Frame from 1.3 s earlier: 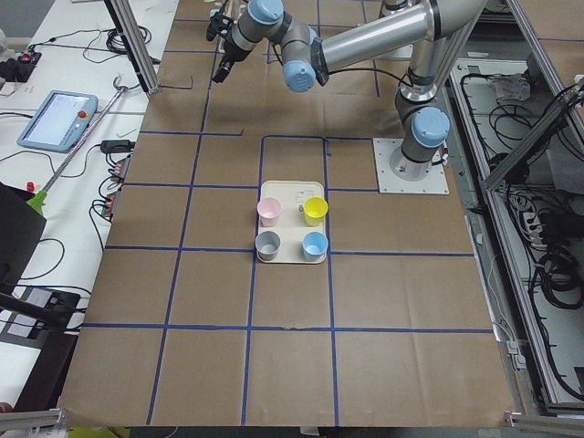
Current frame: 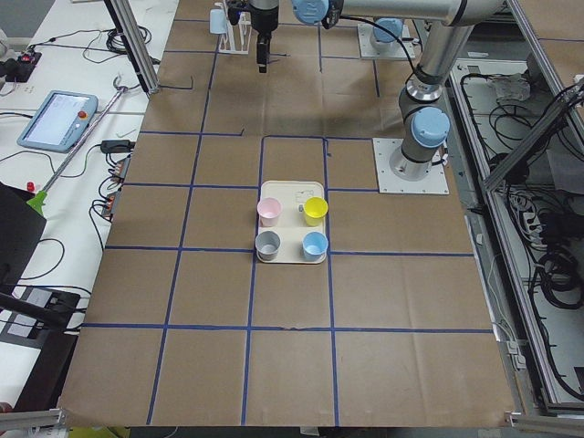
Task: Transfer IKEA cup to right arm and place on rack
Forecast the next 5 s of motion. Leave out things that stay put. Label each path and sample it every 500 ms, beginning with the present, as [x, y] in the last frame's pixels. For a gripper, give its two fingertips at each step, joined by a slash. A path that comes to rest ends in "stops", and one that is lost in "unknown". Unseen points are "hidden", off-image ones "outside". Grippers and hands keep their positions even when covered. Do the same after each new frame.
robot's right gripper: outside outside outside outside outside outside outside outside outside [256, 3]/outside outside

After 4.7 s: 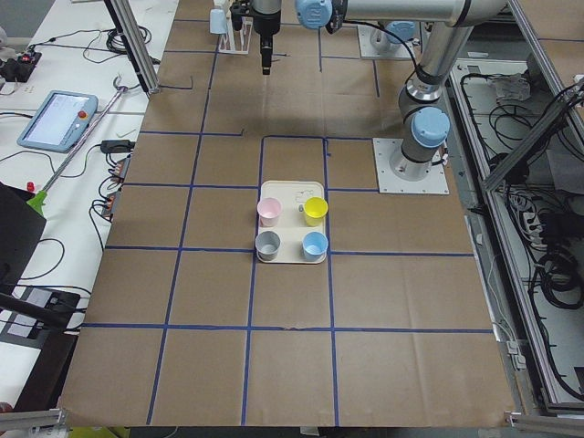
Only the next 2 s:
robot's right gripper: [270, 6]/outside outside outside outside outside

